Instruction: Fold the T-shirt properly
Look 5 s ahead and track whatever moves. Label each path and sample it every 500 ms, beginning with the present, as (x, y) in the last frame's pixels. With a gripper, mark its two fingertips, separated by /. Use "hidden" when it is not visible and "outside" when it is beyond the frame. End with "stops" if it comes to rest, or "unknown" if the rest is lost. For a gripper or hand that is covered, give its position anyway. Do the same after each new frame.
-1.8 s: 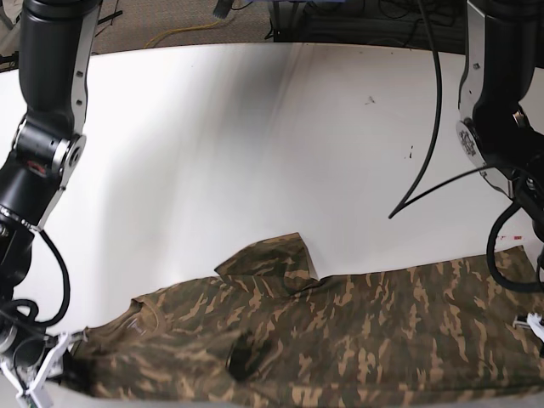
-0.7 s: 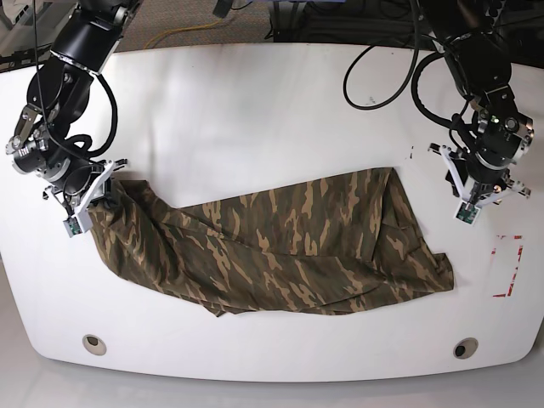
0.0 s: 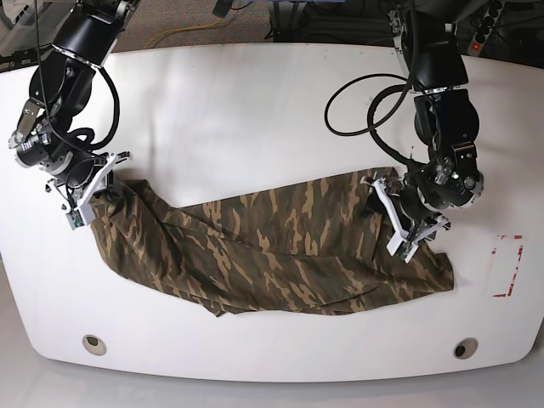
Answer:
camouflage T-shirt: (279, 248) (279, 248) (279, 248) (279, 248) (278, 246) (278, 242) (277, 227) (277, 205) (278, 196) (279, 186) (280, 180)
robot's left gripper: (393, 238)/(365, 224) (380, 252)/(354, 245) (380, 249)/(354, 244) (366, 241)/(349, 236) (360, 236)/(359, 236) (358, 214)/(357, 214) (387, 153)/(386, 152) (447, 131)/(446, 130) (492, 135)/(491, 135) (477, 126)/(476, 125) (470, 136)/(449, 123)
robot's right gripper: (117, 198)/(116, 198) (116, 195)/(115, 196) (116, 196)/(115, 196) (116, 196)/(115, 196) (116, 196)/(115, 196) (116, 195)/(115, 196) (106, 195)/(105, 195) (103, 162)/(102, 162) (109, 117)/(108, 117) (126, 110)/(110, 108) (121, 103)/(99, 94)

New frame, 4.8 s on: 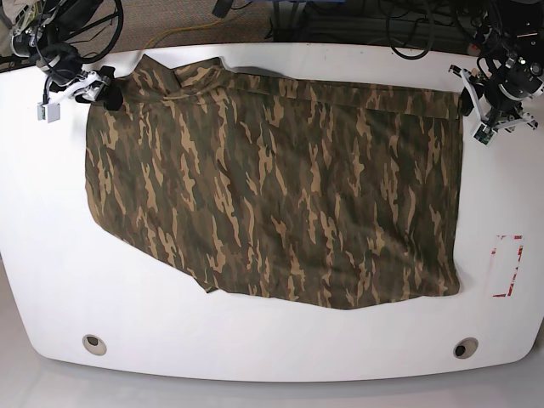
robot's left gripper: (480, 130)/(466, 121) (482, 136)/(460, 126) (492, 119)/(465, 114) (469, 121)/(443, 118) (445, 115)/(437, 113) (467, 105)/(452, 99) (509, 116)/(487, 110) (485, 112)/(462, 110) (459, 130)/(439, 129) (449, 121)/(444, 121) (463, 115)/(461, 115)
robot's right gripper: (114, 109)/(91, 103) (127, 114)/(108, 105) (129, 116)/(115, 110) (129, 115)/(116, 109) (129, 115)/(116, 109) (129, 115)/(116, 109) (131, 116)/(117, 110) (136, 118)/(122, 113) (135, 118)/(122, 113) (128, 117)/(125, 116) (126, 118)/(125, 118)

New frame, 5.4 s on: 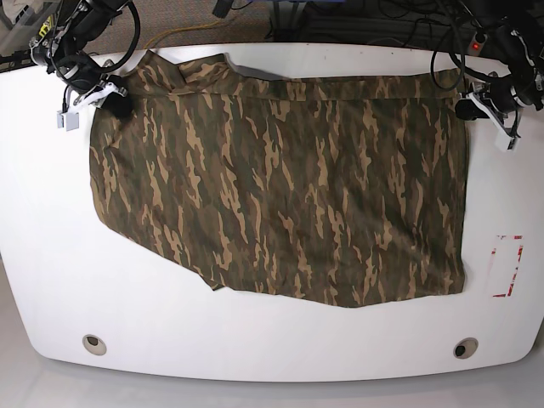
camouflage T-shirt: (286, 176) (284, 174) (279, 170) (273, 193) (285, 232) (265, 254) stops
robot's left gripper: (463, 115)/(461, 115) (462, 115)/(461, 115) (461, 117)/(461, 117) (445, 197)/(445, 197) (451, 285)/(450, 285) (475, 320)/(475, 320) (407, 239)/(383, 225) (340, 224)/(315, 202) (337, 212)/(323, 196) (357, 220)/(336, 194) (360, 213)/(339, 187)
robot's right gripper: (124, 115)/(123, 115) (124, 108)/(123, 108) (120, 97)/(120, 97) (111, 177)/(110, 178) (105, 281)/(104, 281) (85, 346)/(84, 347) (103, 305)/(102, 305) (112, 278)/(110, 278) (106, 272)/(105, 272) stops

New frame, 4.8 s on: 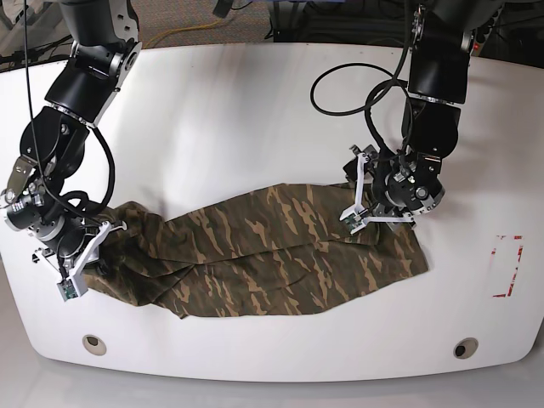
camouflage T-shirt: (265, 252) (265, 252) (263, 253) (262, 254) (270, 250) (277, 247) (275, 248) (273, 249) (273, 247) (294, 231) (327, 206)
robot's left gripper: (368, 210)/(348, 184) (356, 218)/(335, 193) (346, 209)/(344, 207) (353, 217)/(351, 214) (363, 214)/(353, 201) (371, 220)/(352, 195) (375, 213)/(359, 193) (367, 212)/(366, 211) (377, 215)/(376, 213) (414, 157)/(413, 156) (455, 97)/(453, 95)
robot's right gripper: (106, 271)/(105, 271) (106, 271)/(105, 271) (107, 270)/(106, 271) (113, 271)/(112, 271) (113, 270)/(112, 271) (113, 270)/(112, 271) (114, 264)/(113, 264) (114, 264)/(113, 264) (114, 264)/(113, 264) (114, 263)/(113, 263) (128, 237)/(126, 237)

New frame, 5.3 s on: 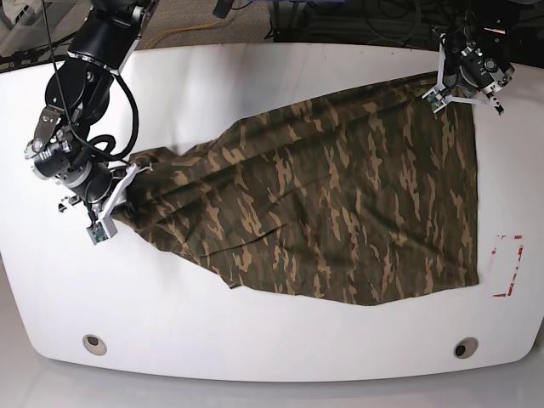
camouflage T-shirt: (332, 194) (324, 183) (324, 173) (324, 173) (324, 173) (323, 173) (319, 191) (314, 215) (289, 280) (334, 355) (333, 333)
robot's left gripper: (456, 80)/(455, 78) (460, 101)/(439, 82) (473, 106)/(450, 92) (472, 81)/(452, 75) (437, 92)/(418, 86) (426, 86)/(426, 86) (432, 103)/(431, 103) (445, 203)/(445, 203) (486, 325)/(485, 325) outside (542, 394)/(542, 394)
robot's right gripper: (133, 215)/(131, 215) (128, 191)/(127, 191) (132, 189)/(131, 190) (133, 189)/(132, 189) (133, 189)/(132, 190) (133, 185)/(132, 185) (132, 183)/(131, 183) (122, 232)/(120, 233) (93, 348)/(92, 348) outside (66, 404)/(64, 404)

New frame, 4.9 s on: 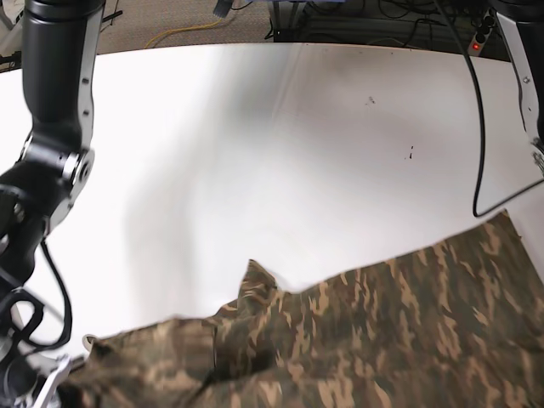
camouflage T-shirt: (353, 353) (254, 252) (275, 201) (291, 165) (291, 153) (294, 151) (301, 159) (313, 155) stops
robot's left gripper: outside (455, 280)/(455, 280) (437, 162)/(436, 162) (458, 87)/(458, 87) (468, 73)/(468, 73) (463, 112)/(463, 112) (474, 108)/(473, 108) (507, 119)/(507, 118) stops
robot's right gripper: outside (70, 277)/(69, 277) (98, 181)/(96, 181) (118, 119)/(117, 119) (124, 89)/(123, 89) (134, 125)/(133, 125) (141, 128)/(140, 128) (162, 100)/(152, 98) (125, 94)/(108, 90) (150, 84)/(134, 81) (162, 81)/(146, 77)

